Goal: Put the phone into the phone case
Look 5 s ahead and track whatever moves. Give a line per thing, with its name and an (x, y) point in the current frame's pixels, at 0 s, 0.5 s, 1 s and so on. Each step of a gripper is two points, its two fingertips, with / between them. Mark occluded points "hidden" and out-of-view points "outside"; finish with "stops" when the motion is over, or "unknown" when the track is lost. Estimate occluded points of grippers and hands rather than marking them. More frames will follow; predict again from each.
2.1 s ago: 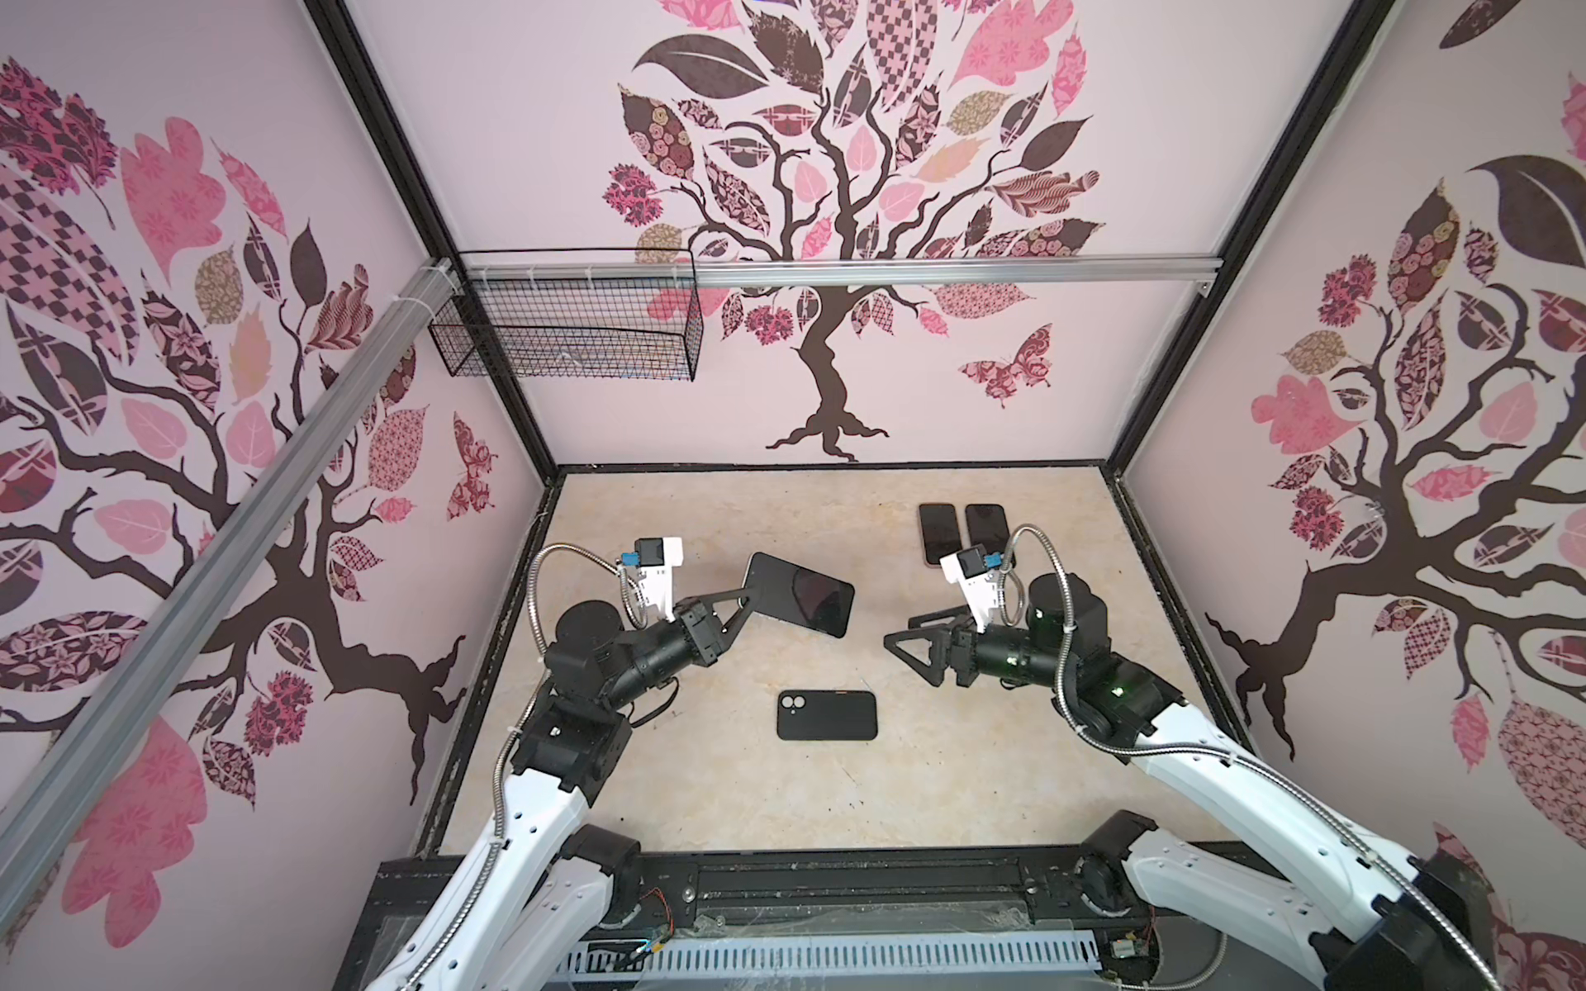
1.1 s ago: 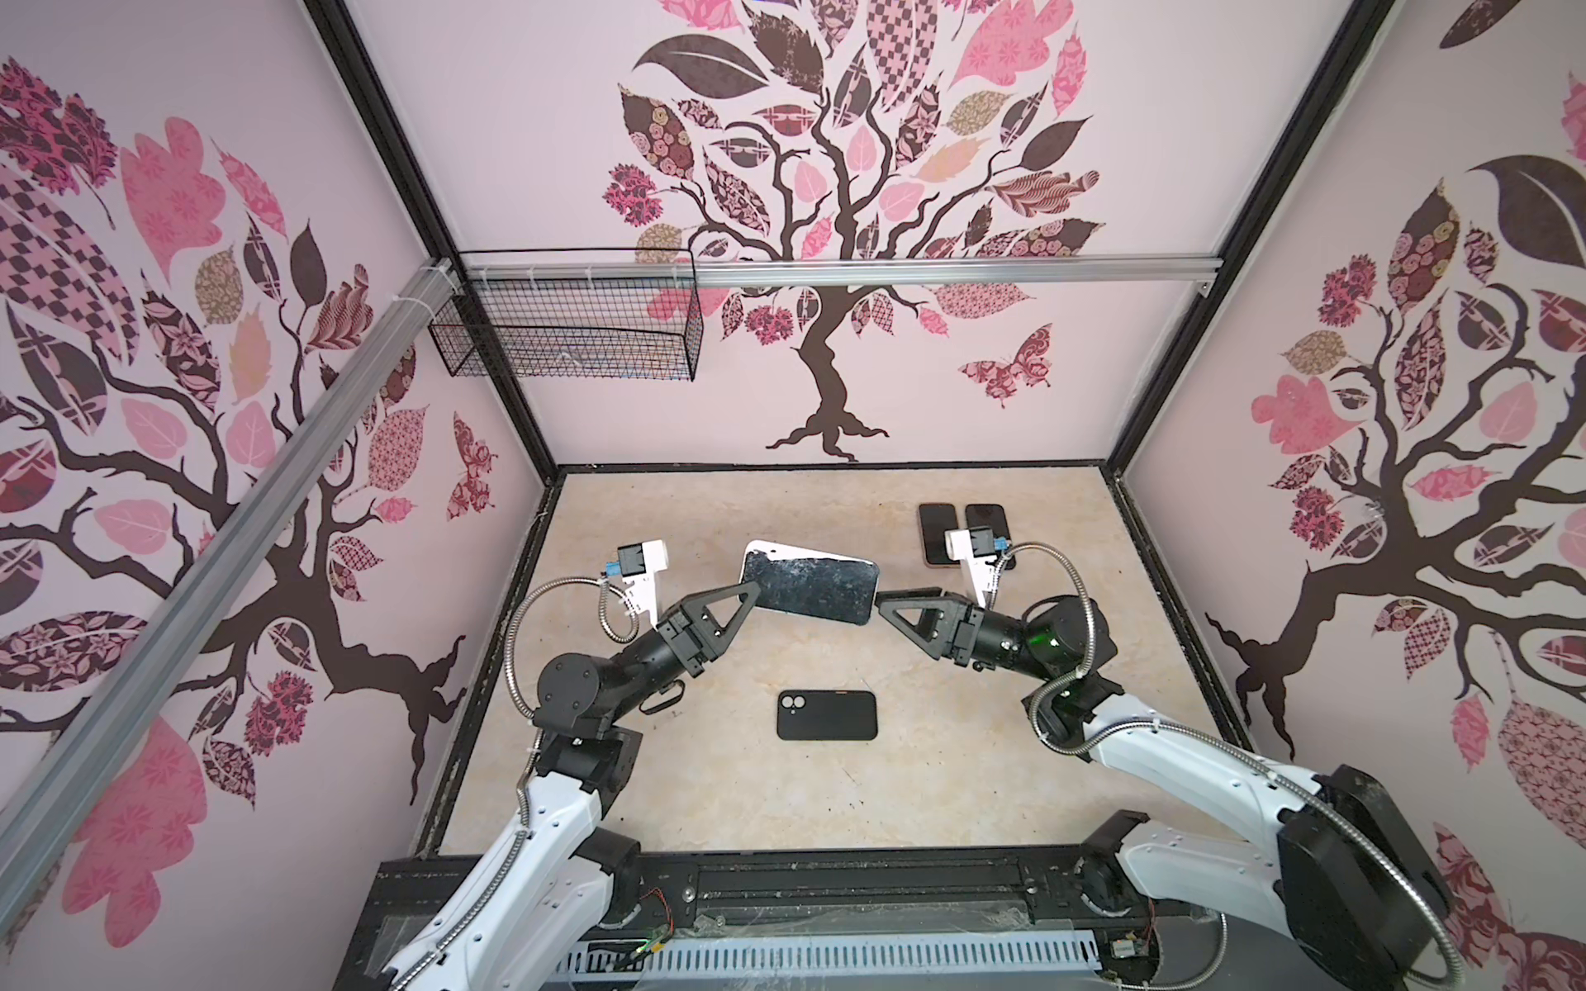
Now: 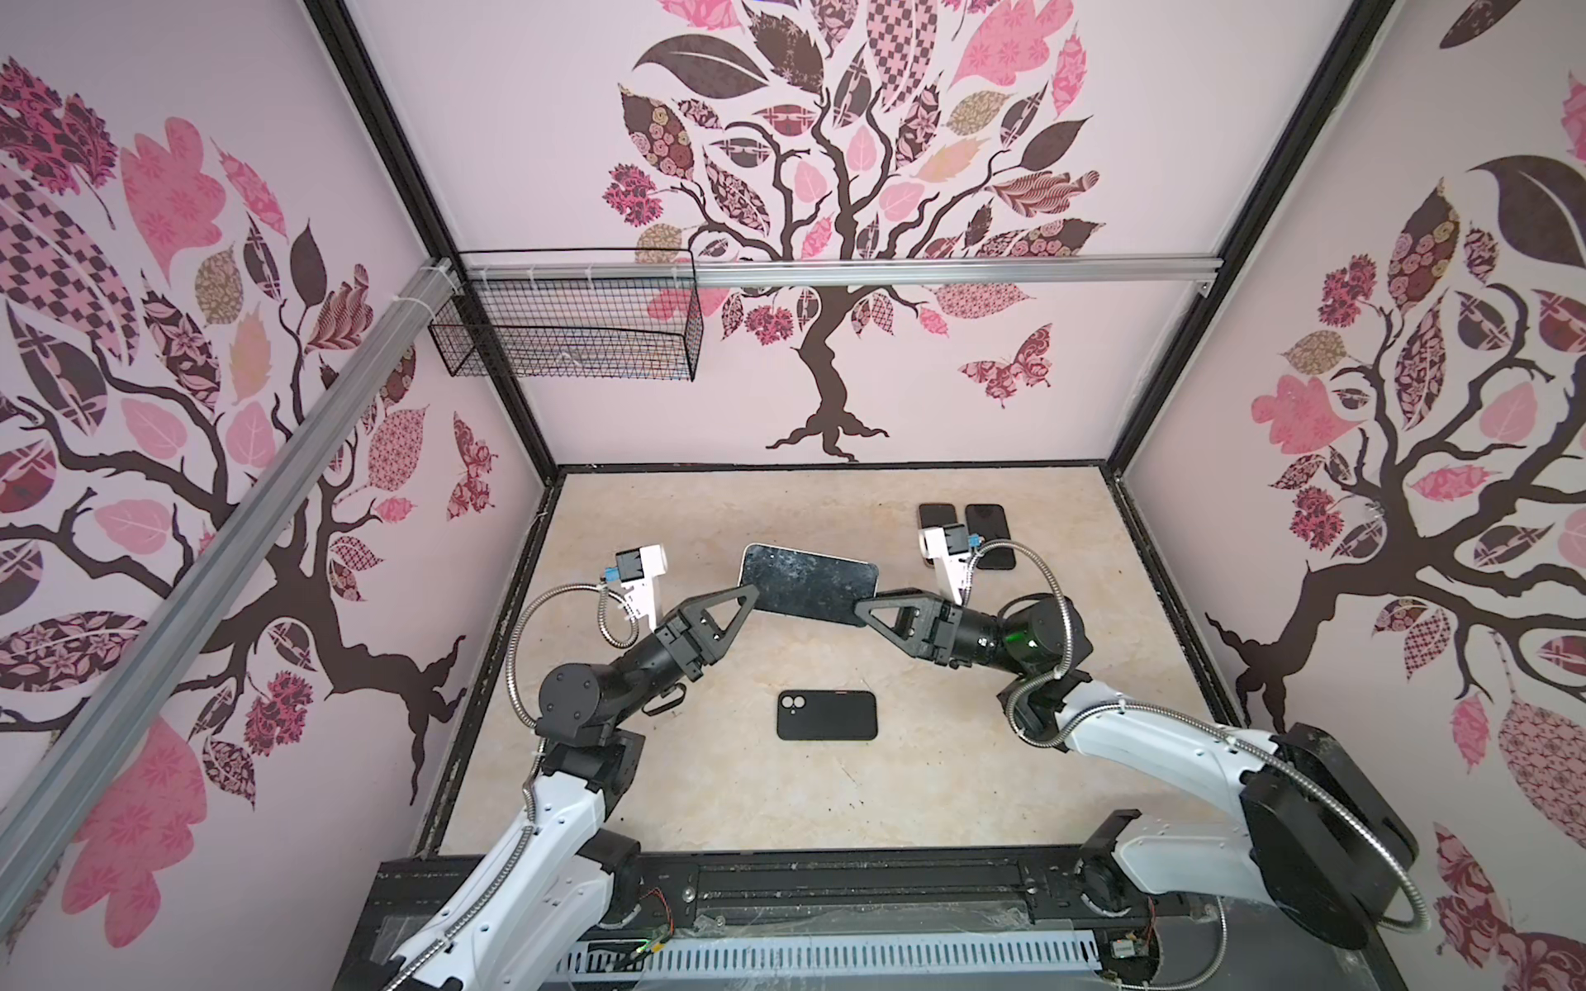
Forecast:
black smartphone: (808, 585) (805, 584) (811, 580) (837, 578) (858, 611) (864, 656) (860, 687) (850, 701) (842, 699) stops
left gripper: (756, 587)/(756, 595) (755, 586)/(755, 595) (756, 586)/(756, 598) (764, 611)/(764, 618) (756, 654)/(757, 659) (760, 690)/(762, 696) (774, 702)/(774, 709) (790, 701)/(790, 709) stops
right gripper: (860, 600)/(857, 612) (854, 601)/(854, 610) (857, 598)/(857, 606) (878, 596)/(878, 603) (890, 617)/(890, 625) (894, 653)/(894, 663) (890, 680)/(890, 690) (882, 691)/(882, 701) stops

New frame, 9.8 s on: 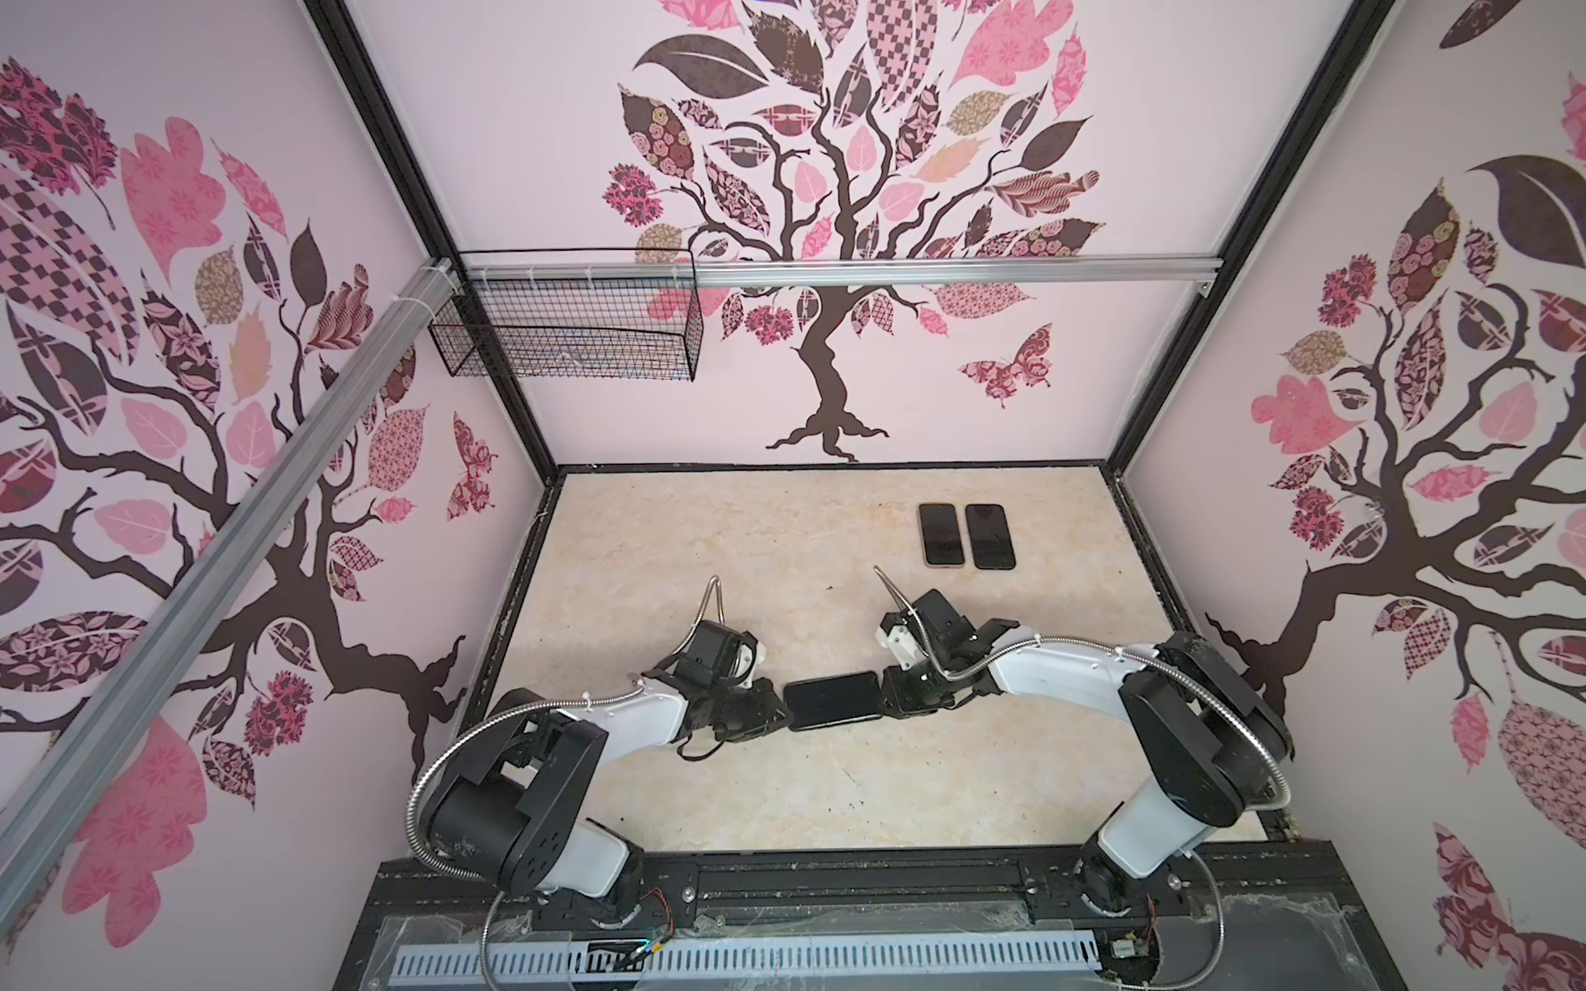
right gripper: (882, 704)/(885, 711) (882, 701)/(884, 709) (880, 701)/(883, 709) (878, 704)/(881, 710) (876, 707)/(880, 712) (875, 704)/(880, 709) (876, 691)/(880, 697) (877, 679)/(880, 686) stops

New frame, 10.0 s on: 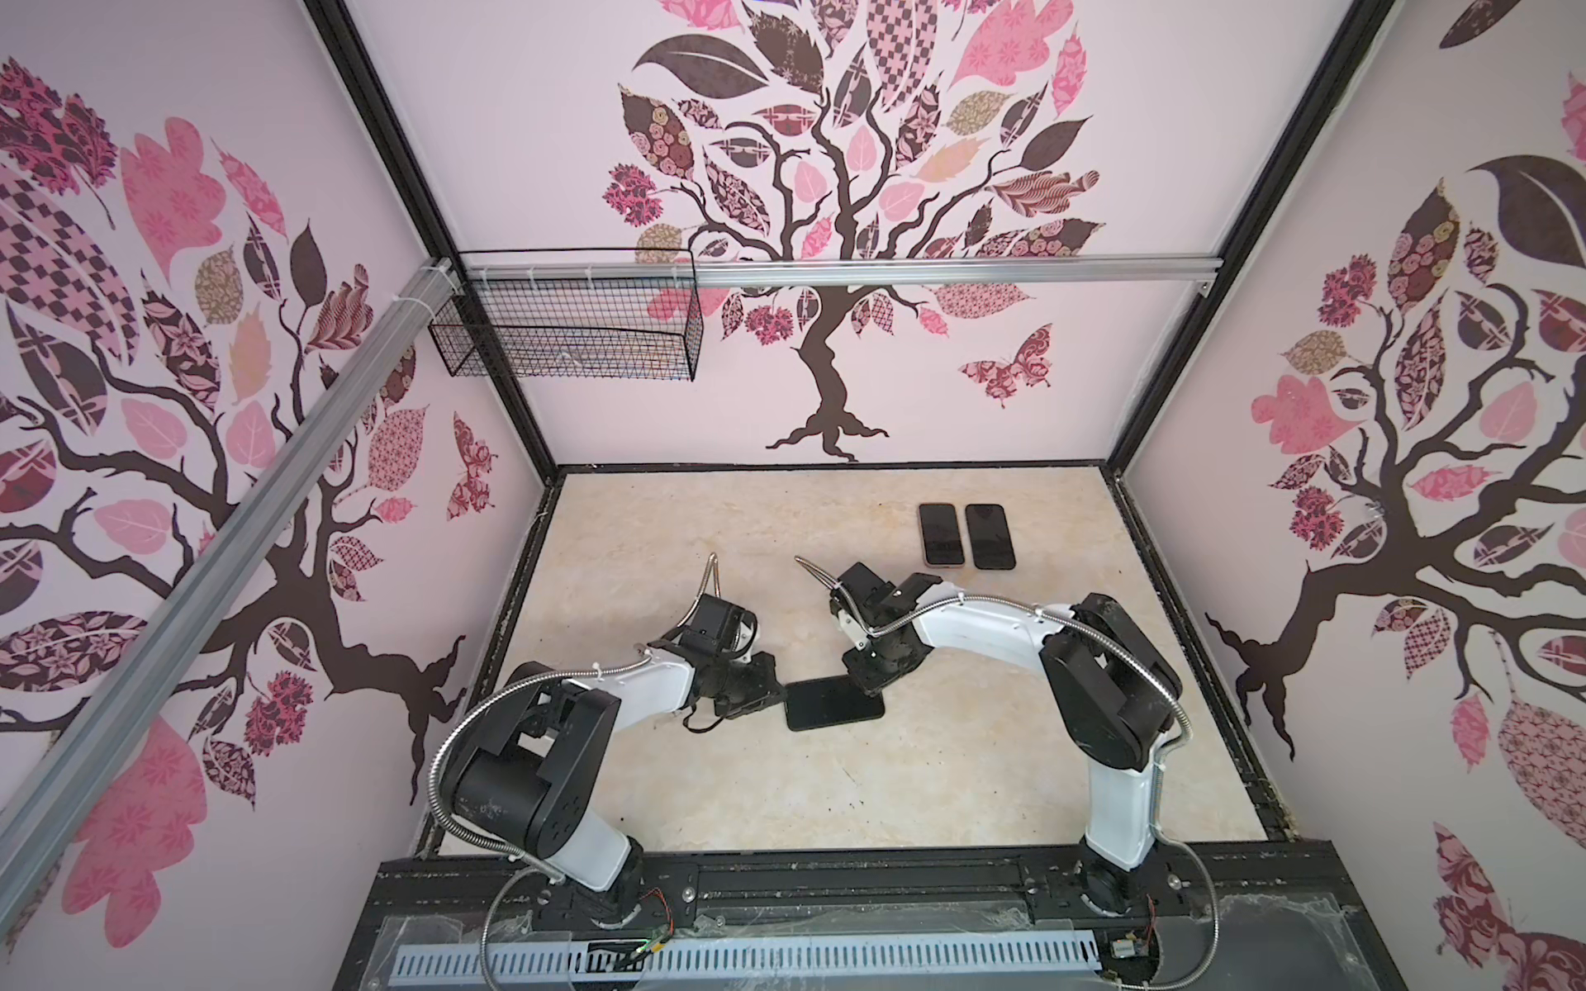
left gripper: (788, 691)/(786, 699) (788, 691)/(786, 699) (789, 690)/(788, 698) (790, 689)/(790, 696) (790, 690)/(790, 697) (778, 674)/(778, 681) (729, 639)/(736, 666) (679, 657)/(696, 686) stops
right gripper: (865, 686)/(870, 691) (871, 685)/(876, 690) (875, 683)/(880, 688) (875, 681)/(880, 686) (873, 683)/(879, 688) (862, 679)/(882, 694) (852, 679)/(862, 709) (860, 679)/(865, 723) (857, 679)/(860, 728) (855, 676)/(857, 721) (852, 674)/(848, 718)

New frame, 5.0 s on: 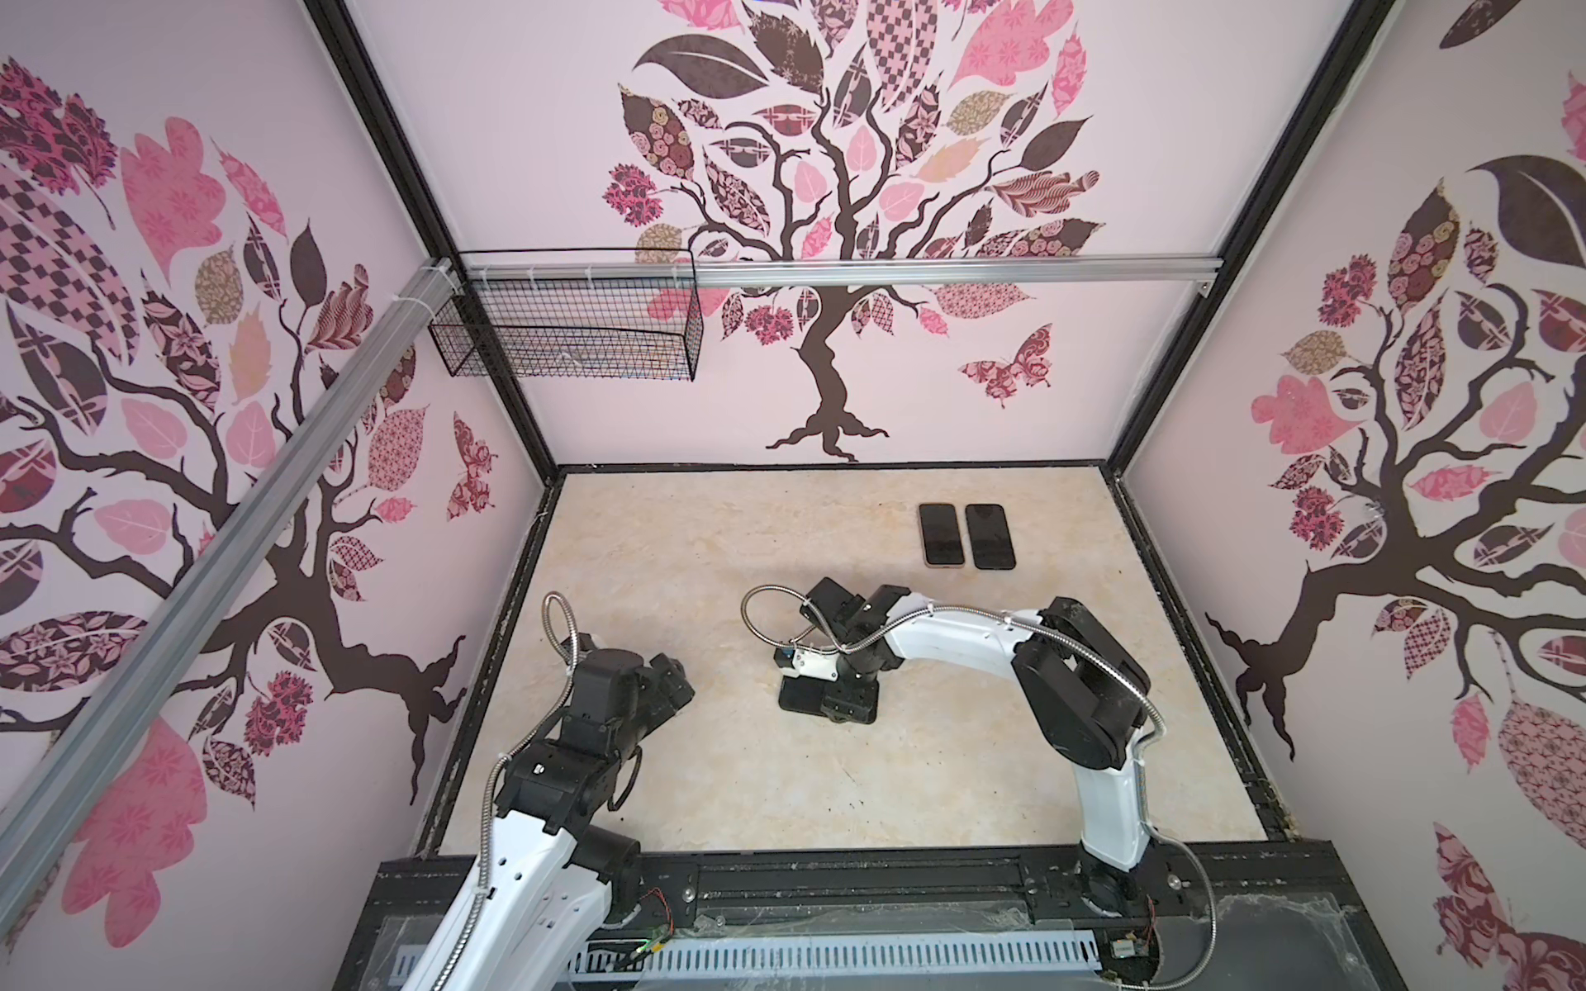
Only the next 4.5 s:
black smartphone: (828, 694) (843, 633) (857, 572) (874, 543) (886, 526) stops
black phone case: (828, 696) (843, 635) (857, 575) (874, 546) (886, 527) stops
left gripper: (674, 659)/(694, 694) (689, 655)/(703, 691) stops
right gripper: (852, 674)/(848, 718) (866, 622)/(846, 654) (880, 570)/(845, 590) (894, 542)/(856, 554) (906, 526)/(866, 532) (910, 528)/(869, 533) (912, 530)/(870, 535) (913, 530)/(869, 535) (916, 530)/(868, 535) (930, 526)/(889, 531)

